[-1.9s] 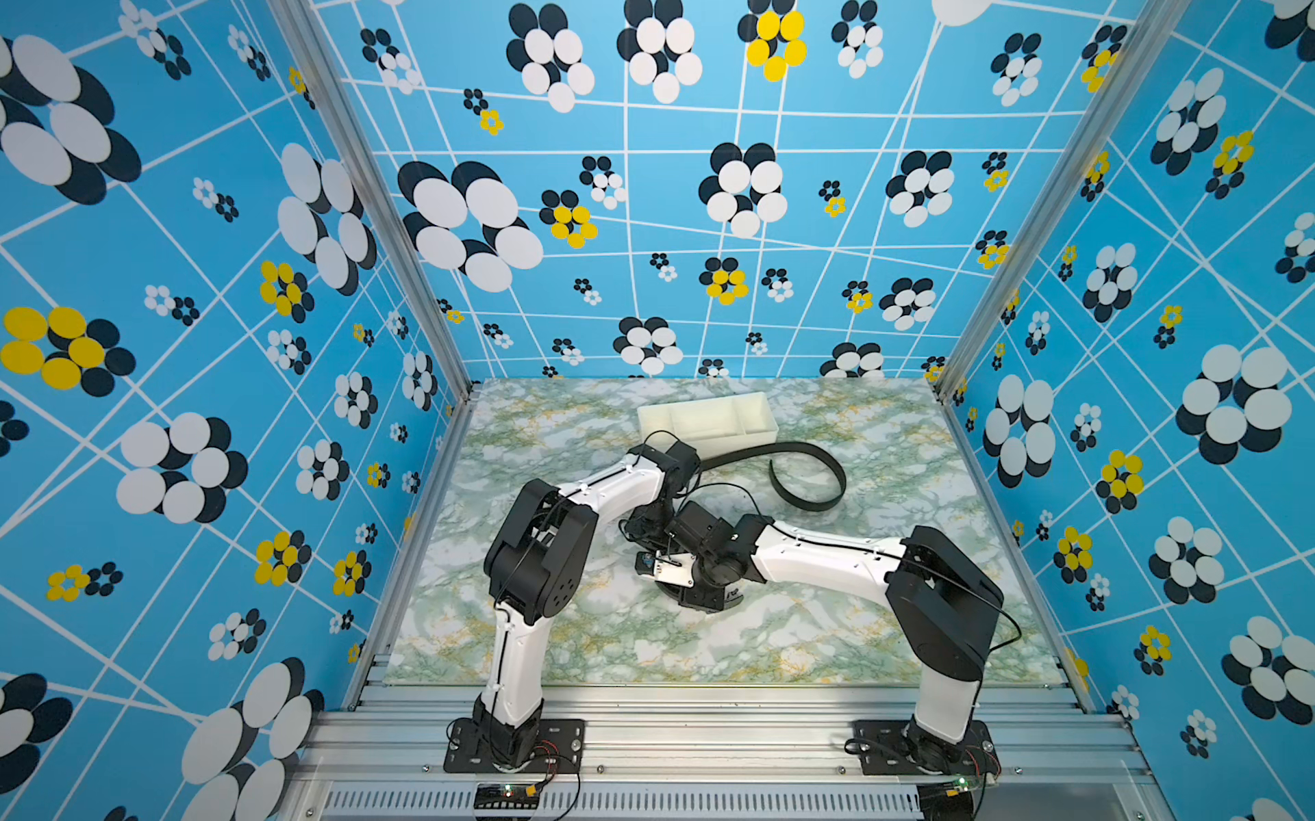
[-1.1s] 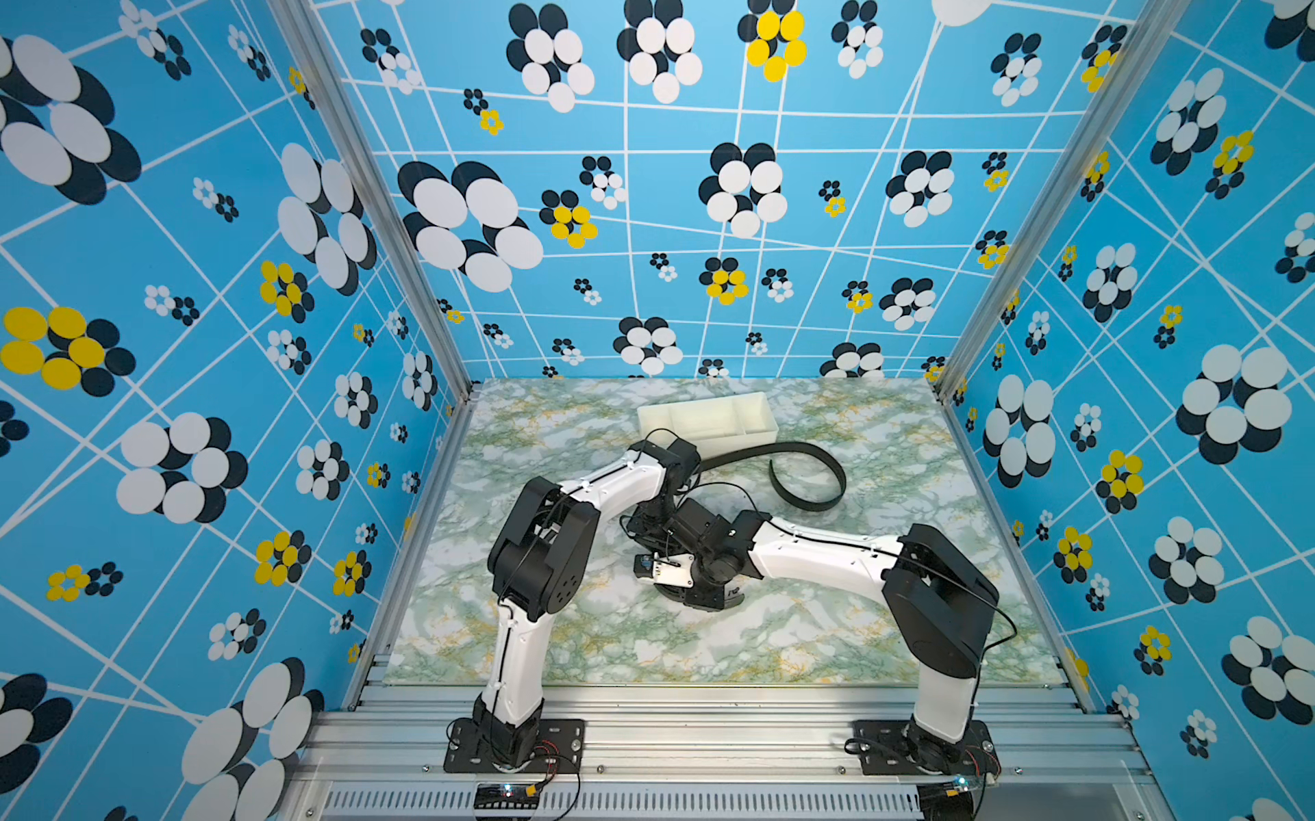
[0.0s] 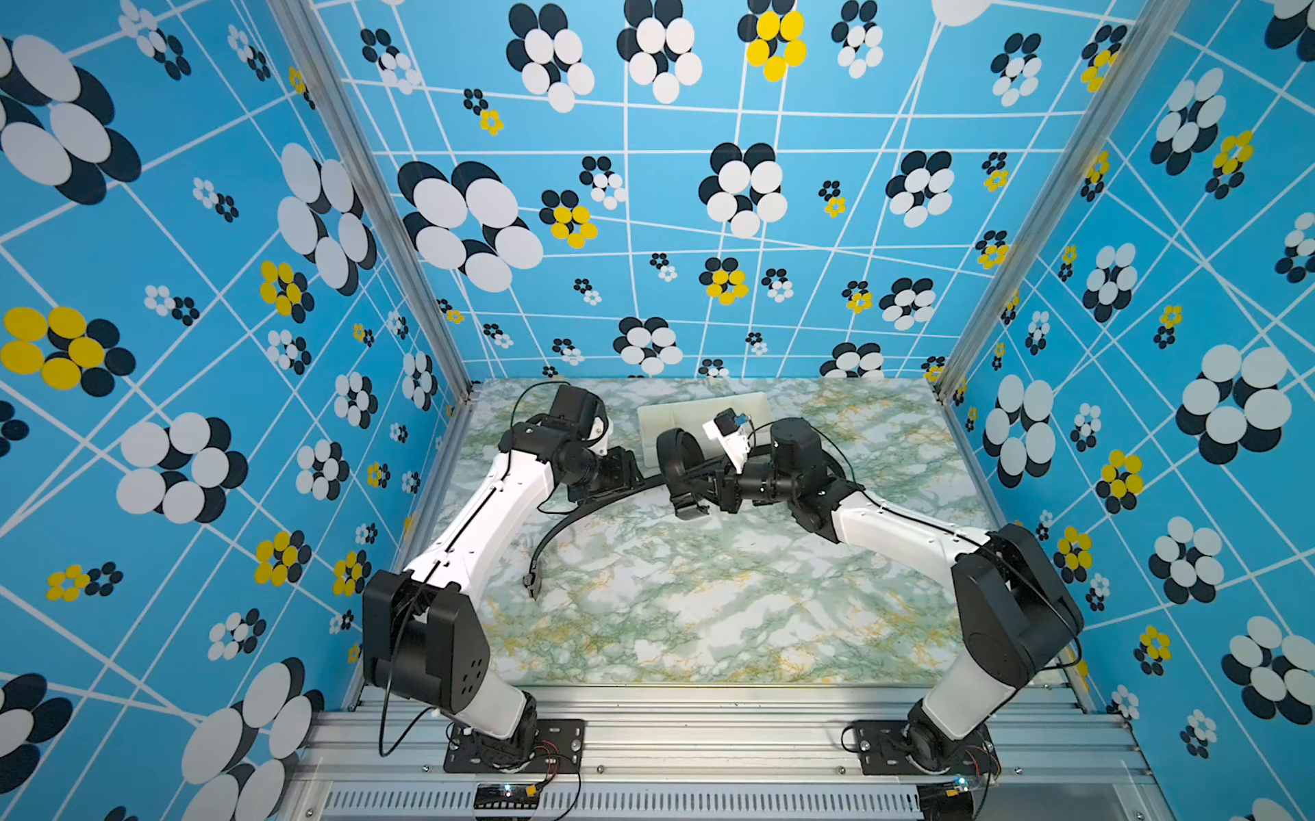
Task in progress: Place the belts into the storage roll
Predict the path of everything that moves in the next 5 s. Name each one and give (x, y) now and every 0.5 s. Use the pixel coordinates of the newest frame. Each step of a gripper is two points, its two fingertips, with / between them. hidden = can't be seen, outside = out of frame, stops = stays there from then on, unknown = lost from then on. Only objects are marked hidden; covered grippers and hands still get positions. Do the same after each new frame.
tightly coiled black belt: (680, 470) (655, 392) (653, 382) (653, 392) (652, 399) (650, 405) stops
robot's left gripper: (613, 491)/(644, 482) (600, 503)/(629, 491) (597, 502)/(624, 490) (610, 473)/(634, 459) (645, 399)/(659, 381) (657, 387)/(661, 382) (660, 391)/(663, 388) (671, 393)/(673, 389) (675, 397)/(676, 393) (673, 402)/(674, 398) (666, 413)/(668, 408)
robot's right gripper: (679, 480)/(681, 477) (656, 396)/(658, 394) (655, 385)/(656, 382) (656, 401)/(657, 397) (657, 414)/(657, 410) (658, 416)/(659, 413) (658, 423)/(658, 419) (666, 424)/(667, 421) (670, 428)/(670, 425) stops

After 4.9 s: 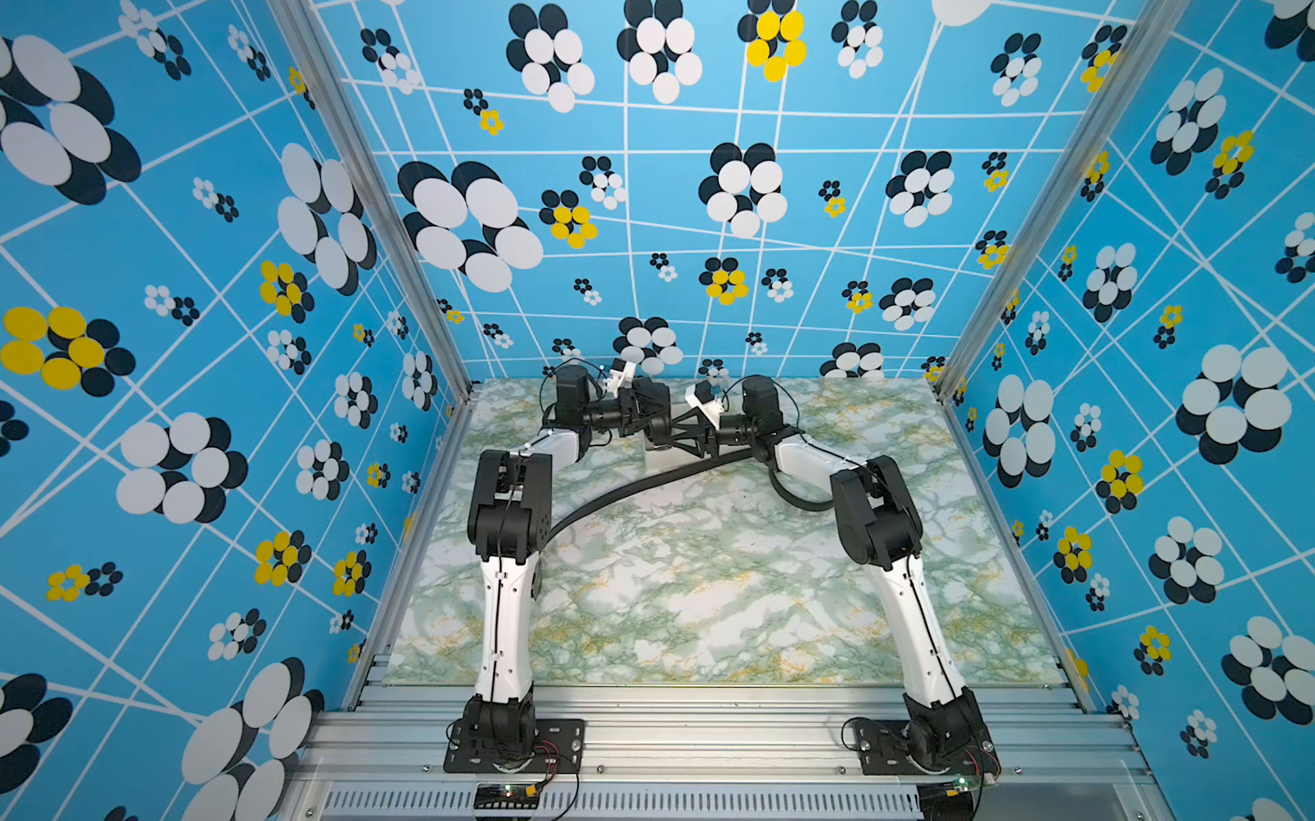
robot's left gripper: (668, 410)/(669, 406) (662, 424)/(667, 409) (653, 429)/(663, 406) (637, 413)/(648, 390) (590, 415)/(612, 394) (587, 425)/(614, 404) (583, 441)/(612, 421) (581, 452)/(610, 431) (584, 459)/(611, 439) (591, 446)/(618, 427) (593, 440)/(620, 421)
robot's right gripper: (666, 439)/(669, 424) (668, 429)/(672, 414) (670, 417)/(676, 404) (675, 392)/(687, 385) (641, 370)/(668, 361) (644, 410)/(683, 400) (642, 416)/(672, 409) (645, 408)/(657, 405) (641, 407)/(653, 404) (638, 421)/(663, 414) (637, 404)/(671, 393)

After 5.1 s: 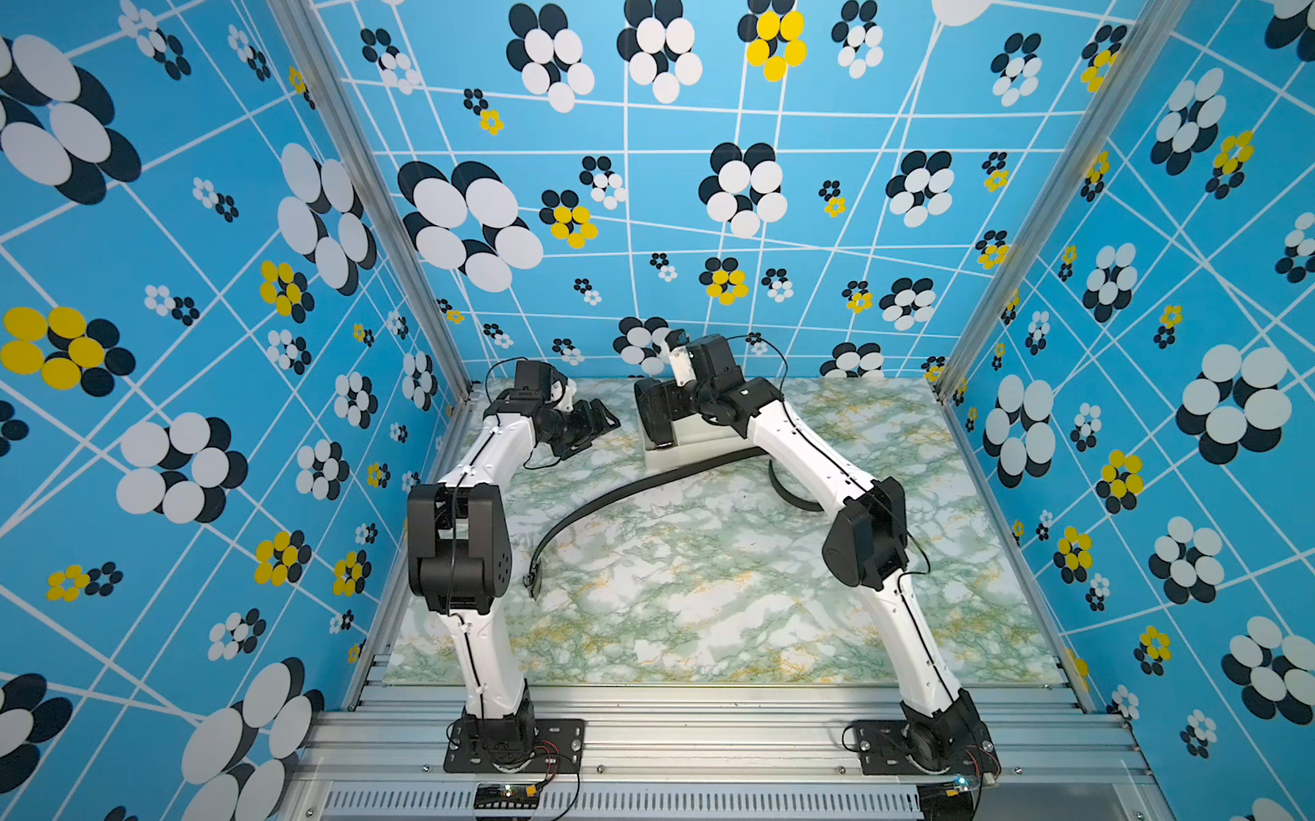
long black belt with buckle: (711, 480) (711, 480) (711, 480) (712, 484) (720, 509) (732, 542) (746, 550) (761, 559) (768, 562) (741, 574) (762, 591)
robot's left gripper: (592, 441)/(619, 422) (575, 483)/(613, 470) (568, 509)/(607, 502) (573, 512)/(607, 509) (597, 528)/(605, 528) (623, 564)/(631, 561) (694, 604)/(708, 592) (679, 510)/(715, 500) (710, 501)/(728, 506) (651, 548)/(654, 548) (683, 575)/(685, 573)
robot's right gripper: (644, 398)/(681, 387) (774, 416)/(818, 419) (780, 498)/(815, 493) (776, 495)/(786, 494) (791, 511)/(792, 511) (801, 534)/(801, 534) (796, 534)/(796, 534) (785, 532)/(786, 533) (783, 532)/(784, 532) (757, 523)/(757, 524) (730, 533)/(731, 534)

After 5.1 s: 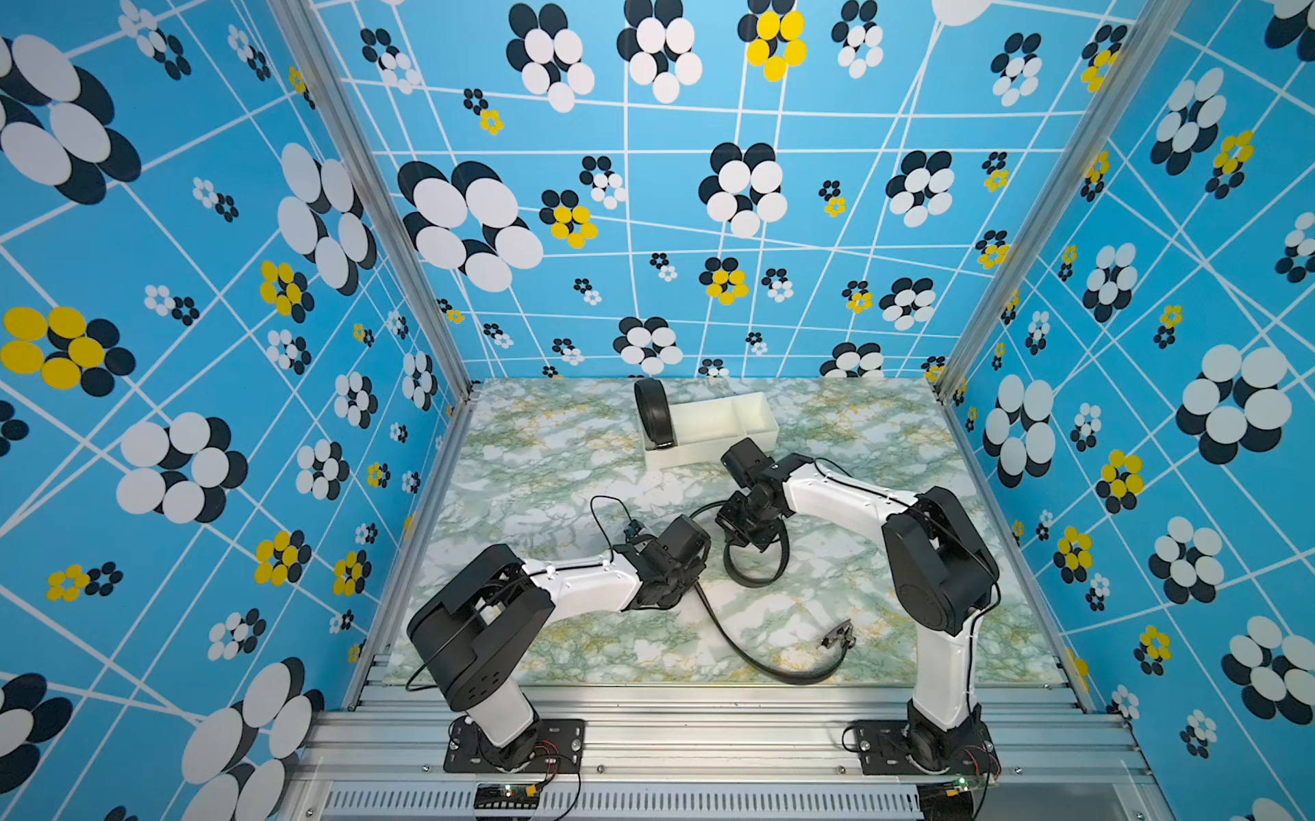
robot's left gripper: (687, 574)/(689, 572) (696, 546)/(719, 537) (711, 575)/(728, 570) (724, 572)/(726, 571) (725, 567)/(728, 567) (716, 563)/(719, 563) (714, 558)/(717, 559) (683, 561)/(686, 562) (652, 566)/(655, 568) (666, 589)/(668, 591) (698, 610)/(699, 613)
robot's right gripper: (730, 541)/(730, 541) (724, 540)/(725, 541) (721, 539)/(722, 540) (719, 535)/(723, 539) (785, 479)/(814, 511) (836, 645)/(872, 677) (834, 674)/(839, 678) (878, 622)/(879, 623) (916, 590)/(917, 591) (907, 562)/(908, 563) (849, 499)/(850, 499)

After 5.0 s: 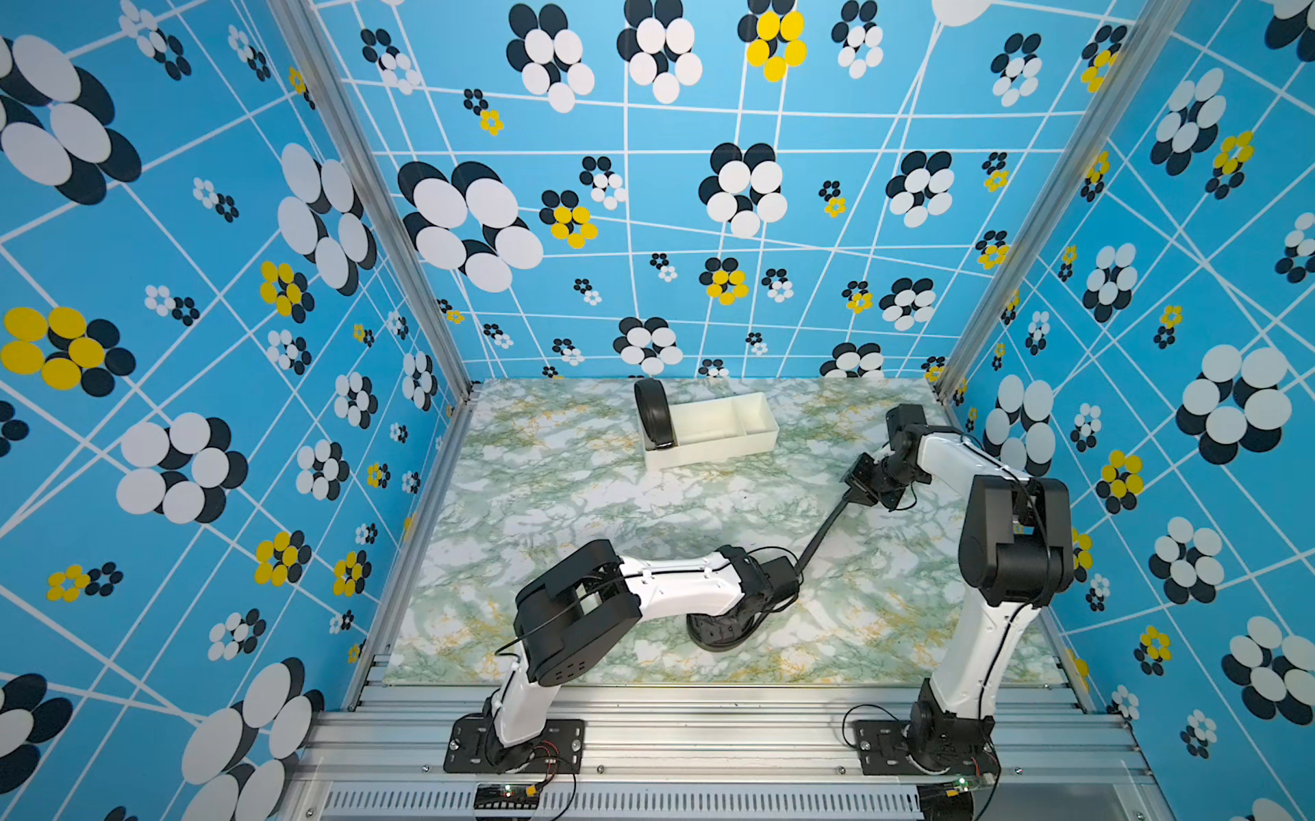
long black belt with buckle: (760, 587) (795, 589) (799, 589) (799, 589) (799, 589) (799, 589) (799, 589) (800, 586) (807, 575) (816, 581) (818, 585)
robot's left gripper: (701, 611)/(702, 614) (770, 615)/(770, 618) (773, 616)/(773, 619) (773, 615)/(773, 619) (773, 616)/(773, 619) (772, 615)/(773, 619) (772, 615)/(773, 618) (771, 607)/(780, 626) (763, 572)/(790, 612) (721, 536)/(757, 568) (765, 478)/(803, 501)
robot's right gripper: (846, 497)/(847, 498) (809, 484)/(819, 492) (843, 465)/(869, 486) (893, 571)/(921, 600) (839, 645)/(862, 673) (815, 636)/(836, 662) (809, 643)/(819, 655) (813, 645)/(817, 650) (807, 609)/(812, 614) (828, 628)/(833, 632) (831, 634)/(837, 638)

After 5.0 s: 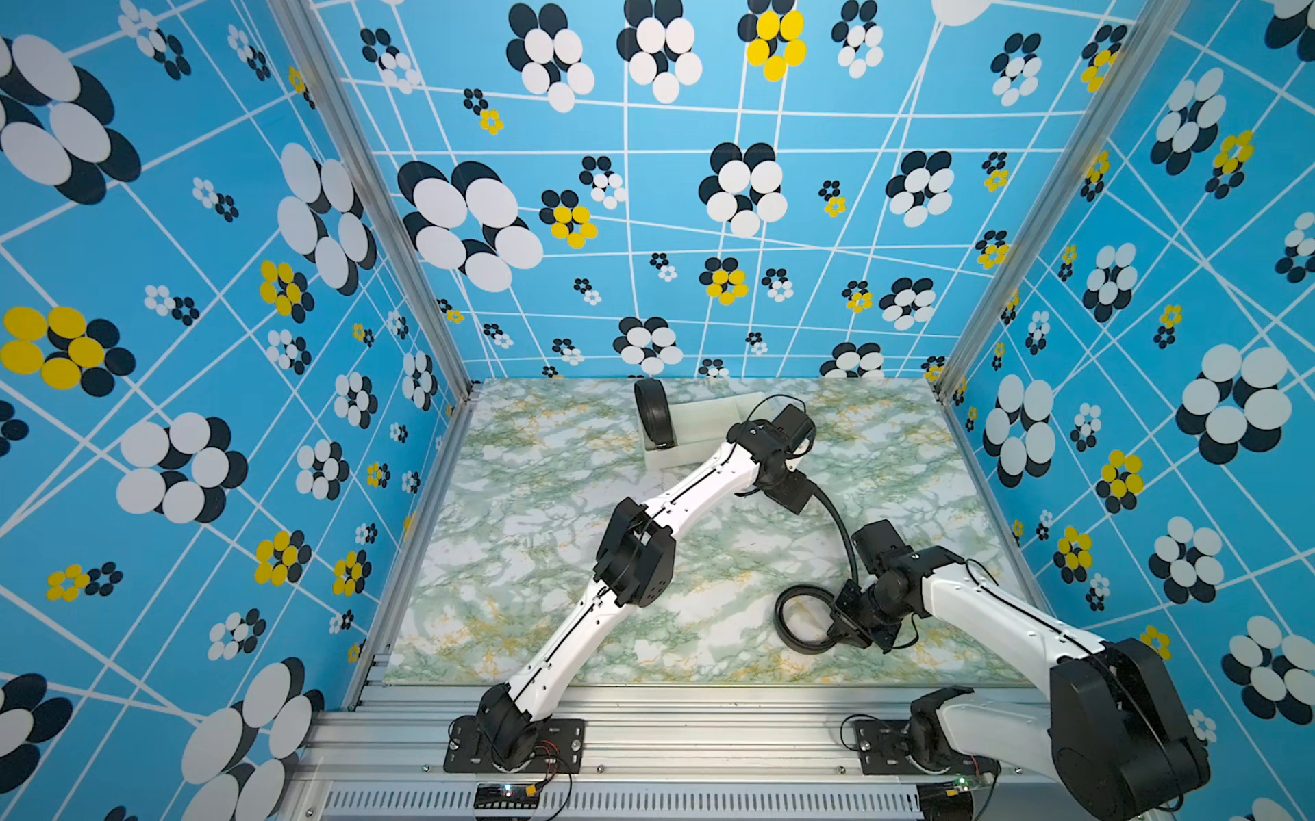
long black belt with buckle: (818, 585) (818, 581) (818, 583) (817, 585) (811, 582) (785, 561) (756, 540) (744, 537) (739, 541) stops
robot's left gripper: (765, 478)/(803, 502) (746, 477)/(782, 493) (769, 488)/(806, 503) (773, 483)/(804, 489) (765, 473)/(770, 473) (703, 518)/(710, 519) (629, 549)/(637, 550) (672, 599)/(680, 602) (748, 612)/(759, 615) (781, 614)/(820, 627) (690, 533)/(729, 538)
robot's right gripper: (831, 634)/(837, 638) (830, 630)/(836, 634) (832, 631)/(837, 635) (832, 633)/(837, 637) (830, 630)/(836, 634) (827, 608)/(832, 612) (809, 554)/(813, 558) (785, 543)/(789, 547) (760, 543)/(764, 546) stops

